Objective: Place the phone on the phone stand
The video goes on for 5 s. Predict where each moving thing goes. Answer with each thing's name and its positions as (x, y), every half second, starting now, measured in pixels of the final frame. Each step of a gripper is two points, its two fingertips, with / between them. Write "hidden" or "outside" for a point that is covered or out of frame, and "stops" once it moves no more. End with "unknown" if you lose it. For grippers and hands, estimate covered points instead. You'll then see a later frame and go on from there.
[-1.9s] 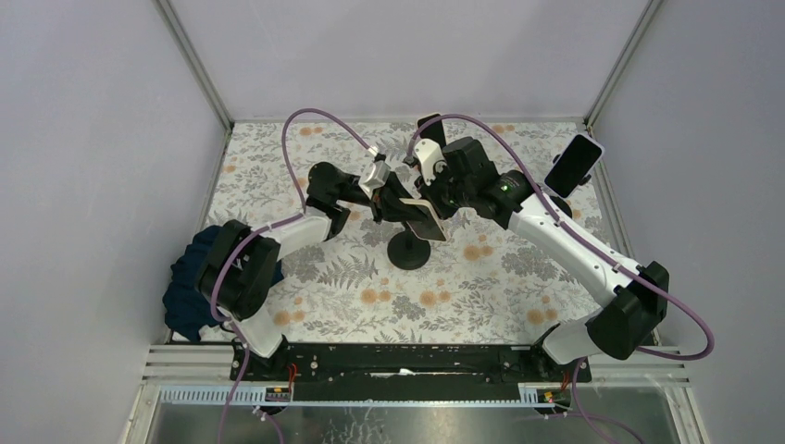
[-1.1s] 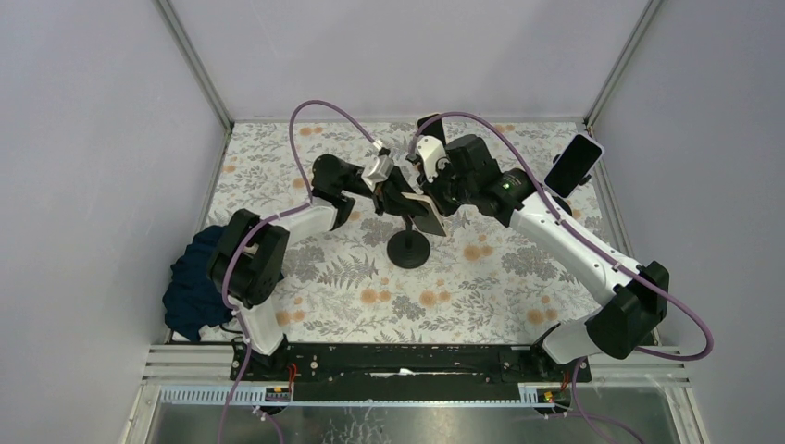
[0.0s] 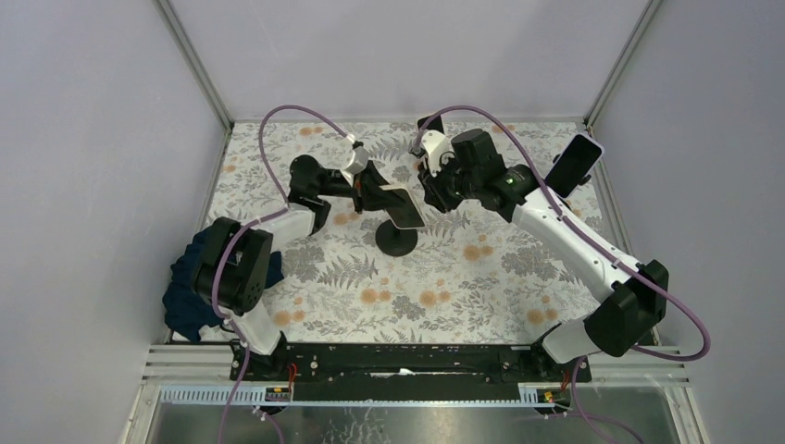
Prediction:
black phone with pale case: (401, 207) (368, 206) (358, 218) (354, 233) (356, 235) (362, 235) (368, 234) (375, 231) (384, 228) (401, 224) (417, 221)
robot's left gripper: (406, 196)/(405, 198) (380, 194)/(380, 196) (358, 228)/(359, 230) (358, 228)/(359, 230) (361, 224)/(361, 225) (371, 225)/(371, 227) (373, 225)/(373, 227) (376, 225)/(376, 227) (391, 217)/(391, 218) (418, 214)/(418, 216) (422, 210)/(421, 212)
robot's right gripper: (426, 200)/(432, 193) (420, 204)/(432, 190) (397, 216)/(409, 198) (406, 204)/(414, 193) (409, 202)/(416, 193) (414, 205)/(421, 195) (417, 207)/(424, 197) (418, 206)/(423, 199) (421, 202)/(421, 202) stops

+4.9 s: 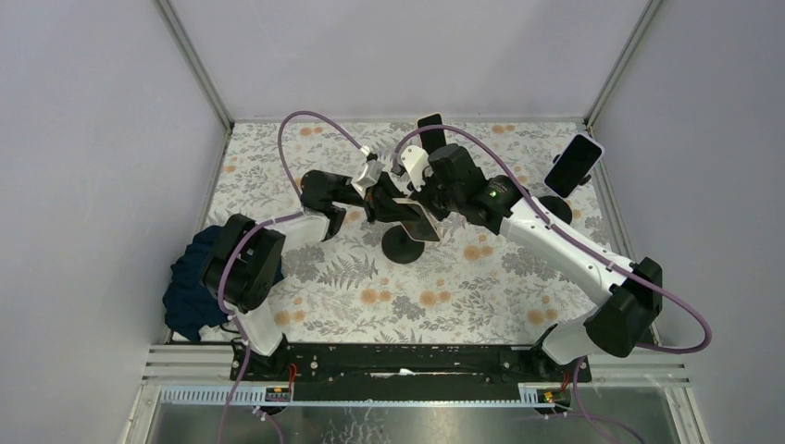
black phone with pale case: (417, 221) (416, 221) (413, 221) (407, 218) (403, 217) (400, 217) (397, 217) (391, 213) (384, 207) (385, 216) (384, 225)
black round-base phone stand: (402, 232) (402, 238) (401, 242) (399, 240) (396, 238) (392, 235) (387, 233) (384, 229) (380, 226) (377, 228) (374, 230)
robot's left gripper: (421, 210)/(421, 212) (420, 213)/(419, 215) (416, 212)/(416, 214) (411, 208)/(410, 210) (405, 206)/(404, 208) (403, 207)/(403, 209) (400, 207)/(400, 209) (395, 206)/(395, 208) (380, 191)/(380, 192) (377, 190)/(377, 192) (389, 216)/(389, 218)
robot's right gripper: (423, 202)/(424, 202) (417, 210)/(417, 209) (413, 208)/(413, 207) (409, 205)/(409, 204) (407, 206)/(407, 205) (407, 206)/(407, 206) (405, 204)/(405, 203) (402, 201)/(402, 201) (411, 207)/(411, 207) (420, 210)/(420, 209) (416, 225)/(427, 203)

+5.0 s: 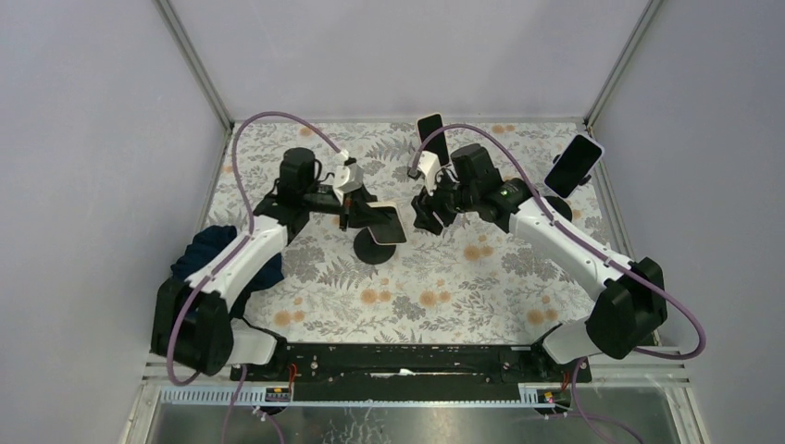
black phone with pale case: (385, 224) (378, 231) (371, 237) (365, 244) (370, 240) (378, 234) stops
black round-base phone stand: (374, 231) (376, 230) (379, 229) (381, 228) (386, 225) (391, 221) stops
robot's left gripper: (392, 215)/(392, 217) (362, 247)/(363, 249) (351, 247)/(353, 247) (357, 235)/(358, 235) (370, 221)/(372, 221) stops
robot's right gripper: (415, 224)/(425, 205) (409, 231)/(413, 197) (379, 216)/(374, 184) (374, 217)/(373, 207) (386, 203)/(388, 195) (396, 197)/(400, 194) (391, 194)/(394, 196) (392, 190)/(393, 196) (388, 199)/(388, 208) (387, 199)/(394, 205) (398, 196)/(402, 195)

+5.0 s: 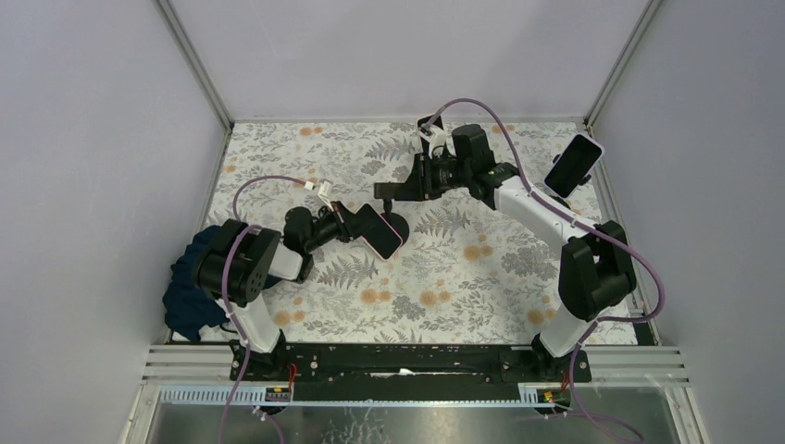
black phone with pale case: (378, 232) (377, 229) (378, 227) (379, 225) (381, 223) (382, 221) (384, 218) (385, 216) (386, 214) stops
robot's left gripper: (372, 217)/(373, 217) (371, 215)/(372, 215) (353, 208)/(355, 208) (337, 206)/(339, 206) (334, 180)/(336, 180) (343, 182)/(344, 183) (359, 174)/(360, 175) (396, 184)/(396, 185) (408, 181)/(408, 182) stops
robot's right gripper: (397, 197)/(401, 196) (400, 194)/(413, 182) (403, 187)/(417, 175) (397, 189)/(408, 180) (408, 179)/(410, 177) (408, 179)/(409, 177) (409, 177)/(409, 177) (406, 180)/(406, 180) (404, 183)/(404, 183) (408, 186)/(408, 186) (408, 189)/(408, 189)

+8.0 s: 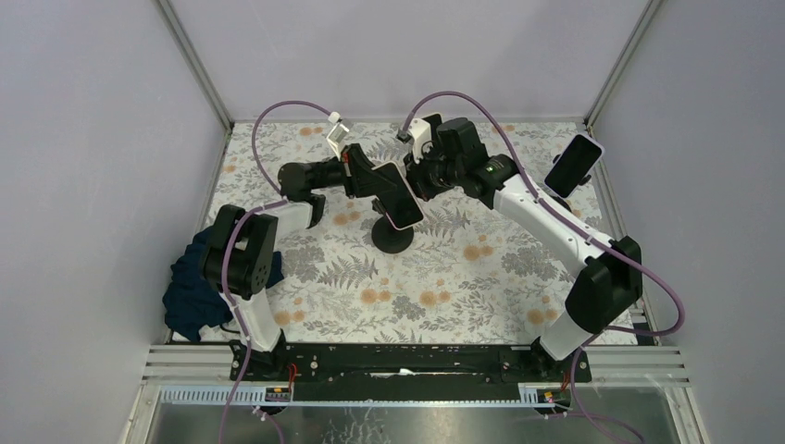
black phone with pale case: (397, 196) (393, 193) (388, 191) (385, 189) (382, 188) (381, 187) (380, 185) (379, 184) stops
black round-base phone stand: (391, 223) (388, 222) (384, 221) (382, 220) (380, 219) (378, 218) (377, 217) stops
robot's left gripper: (394, 178)/(394, 179) (391, 176)/(390, 177) (384, 174)/(384, 175) (380, 173)/(380, 174) (376, 174)/(376, 175) (374, 174)/(374, 175) (372, 175)/(372, 176) (369, 174)/(370, 174) stops
robot's right gripper: (403, 189)/(403, 189) (403, 184)/(403, 184) (400, 179)/(400, 179) (397, 176)/(397, 176) (396, 174)/(396, 174) (395, 171)/(395, 171) (395, 169)/(395, 169) (394, 166)/(394, 166) stops

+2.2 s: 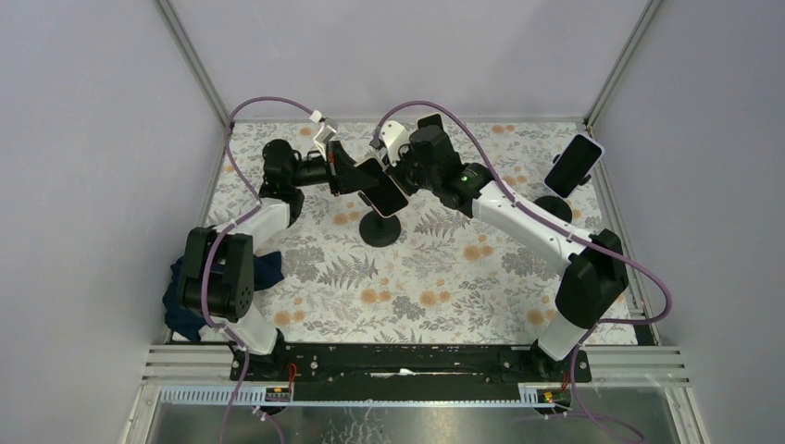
robot's right gripper: (395, 173)/(395, 173) (395, 171)/(395, 171) (394, 168)/(394, 168) (393, 166)/(393, 166) (392, 165)/(392, 165) (391, 162)/(391, 162) (390, 161)/(390, 161) (390, 160)/(390, 160) stops

